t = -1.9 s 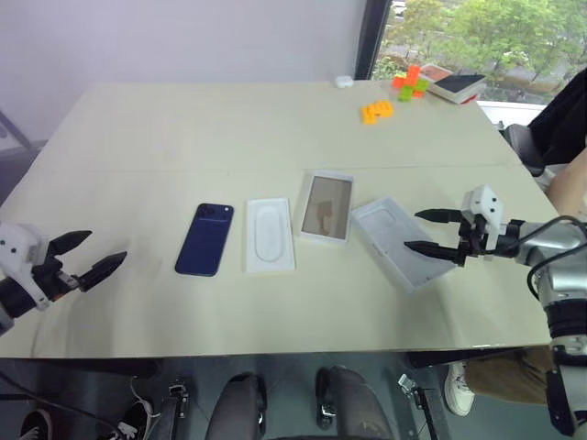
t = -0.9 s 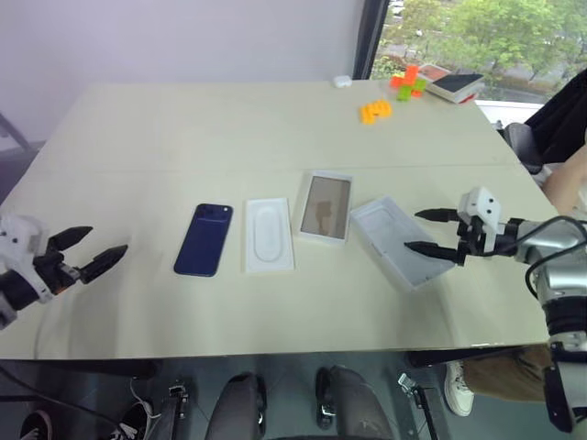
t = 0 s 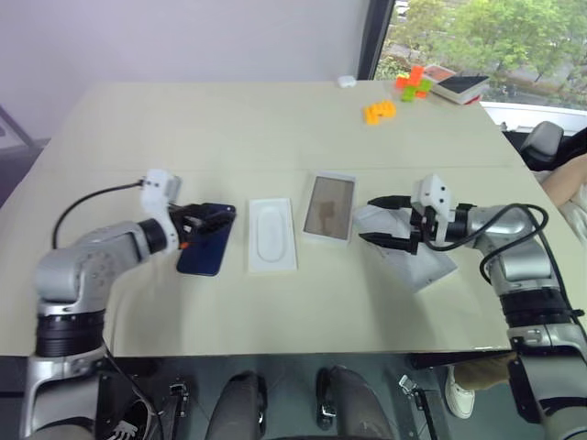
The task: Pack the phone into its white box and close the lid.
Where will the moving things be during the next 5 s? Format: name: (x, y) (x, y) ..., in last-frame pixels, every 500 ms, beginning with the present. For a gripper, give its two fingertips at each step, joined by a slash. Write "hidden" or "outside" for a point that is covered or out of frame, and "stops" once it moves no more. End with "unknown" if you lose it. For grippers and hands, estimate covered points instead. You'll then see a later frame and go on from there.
white insert tray: (271, 235) (271, 235) (271, 235) (279, 233) (260, 222) (241, 203) (238, 201) (238, 201) (242, 201) (258, 207) (277, 215)
white box base with brown interior: (327, 208) (327, 208) (327, 208) (327, 208) (327, 208) (327, 208) (327, 208) (329, 212) (322, 213) (314, 218) (306, 225)
left gripper: (218, 209)/(236, 214) (263, 232)/(272, 231) (273, 233)/(282, 227) (265, 236)/(271, 233) (242, 227)/(246, 224) (224, 208)/(227, 205) (221, 206)/(225, 203) (221, 206)/(225, 203) (224, 207)/(228, 204) (240, 213)/(244, 210) (259, 220)/(263, 217)
right gripper: (367, 203)/(359, 236) (368, 202)/(359, 233) (369, 199)/(358, 231) (368, 198)/(358, 231) (360, 202)/(351, 235) (326, 216)/(317, 248) (322, 232)/(320, 236) (318, 230)/(314, 254) (318, 240)/(314, 249) (325, 237)/(322, 248) (333, 231)/(330, 248)

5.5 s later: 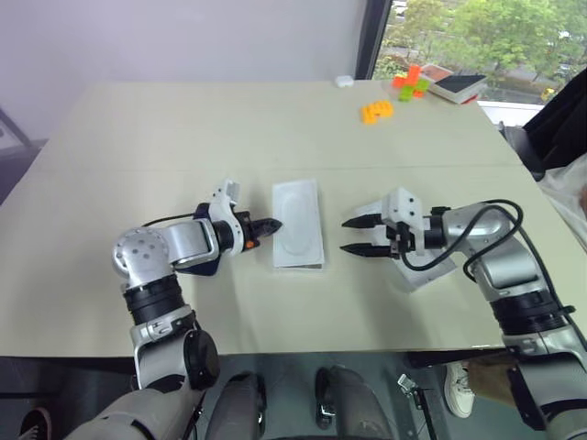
left gripper: (279, 226)/(283, 224) (279, 222)/(289, 217) (270, 209)/(284, 206) (231, 203)/(250, 209) (200, 197)/(223, 212) (191, 209)/(208, 213) (182, 220)/(192, 215) (186, 229)/(196, 218) (197, 234)/(208, 217) (206, 239)/(218, 225) (194, 241)/(205, 230)
right gripper: (341, 225)/(339, 247) (339, 222)/(336, 245) (330, 222)/(328, 242) (307, 227)/(306, 237) (291, 235)/(291, 237) (279, 224)/(279, 227) (268, 214)/(267, 217) (244, 215)/(243, 218) (234, 227)/(234, 231) (236, 230)/(236, 233) (240, 231)/(240, 235)

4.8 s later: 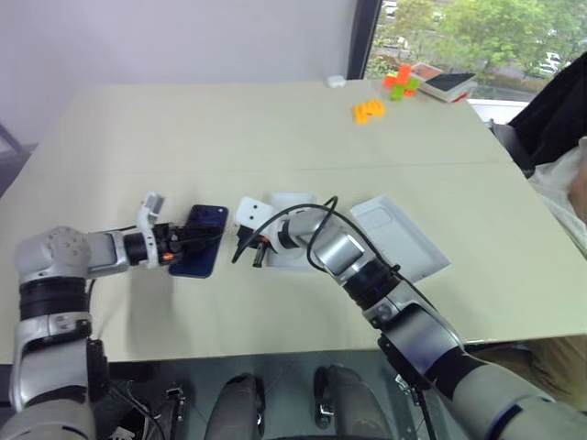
dark blue phone: (196, 242) (196, 242) (209, 240) (226, 237) (235, 230) (242, 221) (227, 226) (223, 231) (227, 234) (227, 233) (222, 228)
white box lid with phone picture: (396, 239) (396, 239) (402, 242) (408, 245) (406, 244) (403, 243) (400, 241) stops
left gripper: (211, 243)/(224, 230) (181, 242)/(188, 234) (190, 241)/(196, 232) (207, 240)/(213, 227) (223, 239)/(228, 224) (238, 237)/(244, 220) (220, 237)/(230, 221) (219, 236)/(228, 226) (225, 240)/(231, 235) (225, 247)/(228, 243) (221, 247)/(225, 243)
right gripper: (238, 231)/(238, 235) (239, 231)/(239, 235) (240, 232)/(240, 236) (243, 234)/(243, 237) (243, 234)/(243, 237) (241, 234)/(241, 237) (242, 231)/(242, 234) (243, 230)/(243, 233) (243, 230)/(243, 234) (244, 229)/(244, 232) (249, 215)/(249, 218)

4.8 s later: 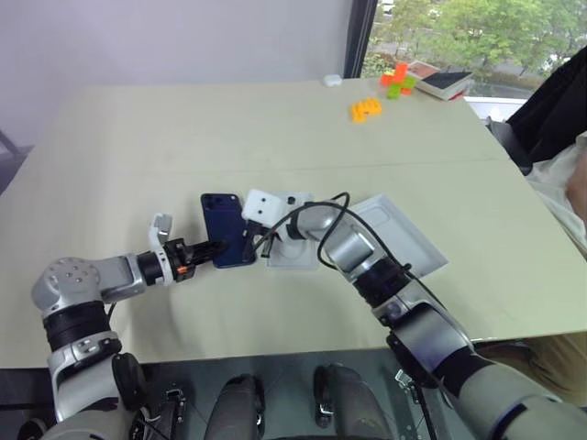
dark blue phone: (227, 230) (224, 222) (255, 207) (280, 208) (296, 218) (302, 224) (300, 230) stops
left gripper: (225, 247)/(228, 244) (223, 243)/(227, 239) (251, 231)/(256, 226) (274, 229)/(279, 226) (288, 237)/(293, 234) (290, 239)/(303, 224) (273, 233)/(284, 223) (257, 222)/(269, 222) (247, 217)/(264, 228) (238, 212)/(259, 234) (240, 210)/(263, 232)
right gripper: (245, 226)/(245, 230) (266, 208)/(266, 211) (322, 221)/(320, 230) (339, 201)/(331, 236) (339, 193)/(330, 235) (338, 195)/(329, 235) (333, 195)/(324, 236) (339, 206)/(331, 240) (355, 225)/(347, 247) (372, 244)/(364, 254) (375, 252)/(368, 258)

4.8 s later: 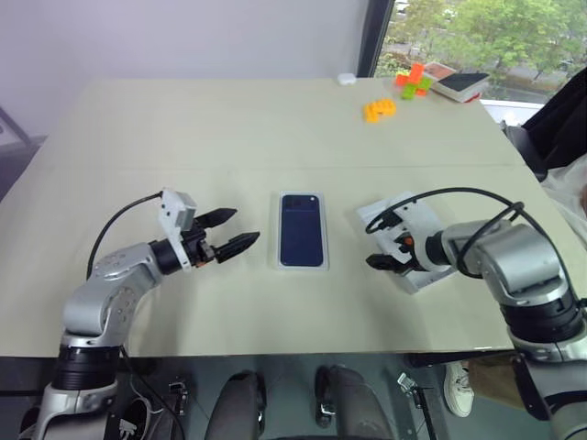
white box lid with phone picture: (405, 244) (407, 244) (380, 209) (323, 183) (293, 170) (284, 172) (269, 180) (263, 208) (265, 219) (269, 217) (274, 216)
left gripper: (238, 210)/(260, 233) (243, 209)/(266, 231) (240, 206)/(263, 227) (232, 203)/(255, 218) (224, 200)/(247, 211) (224, 197)/(248, 208) (225, 199)/(248, 210) (224, 200)/(247, 211) (231, 203)/(254, 214) (243, 199)/(267, 210) (265, 198)/(271, 202)
right gripper: (375, 253)/(365, 260) (375, 251)/(372, 255) (355, 212)/(352, 215) (312, 178)/(309, 176) (292, 158)/(288, 153) (284, 158)/(281, 153) (268, 165)/(265, 160) (263, 192)/(260, 188) (265, 200)/(261, 195) (275, 198)/(265, 182) (304, 186)/(293, 165)

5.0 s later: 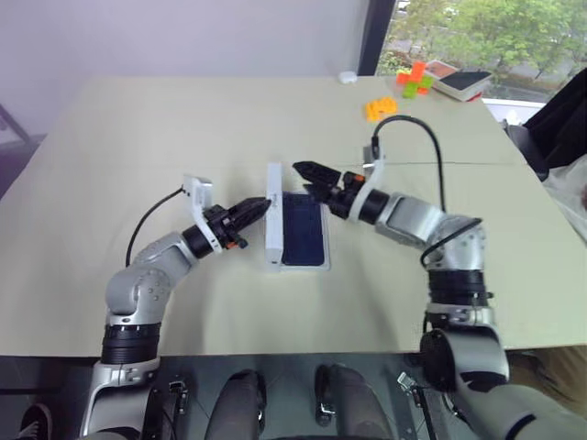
white box lid with phone picture: (274, 216) (293, 227) (295, 227) (293, 227) (298, 226) (299, 226) (300, 224) (302, 225) stops
left gripper: (265, 198)/(271, 202) (274, 212)/(280, 214) (258, 222)/(263, 224) (264, 218)/(268, 221) (270, 216)/(273, 218) (270, 211)/(274, 213) (271, 207)/(275, 209) (273, 211)/(277, 212) (267, 207)/(271, 208) (269, 215)/(272, 217) (272, 227)/(276, 229)
right gripper: (304, 186)/(293, 165) (324, 162)/(317, 155) (326, 186)/(323, 186) (326, 207)/(324, 210) (325, 212)/(324, 214) (326, 213)/(325, 216) (327, 214)/(326, 217) (329, 214)/(328, 217) (335, 199)/(334, 202) (329, 212)/(328, 215) (319, 233)/(318, 236)

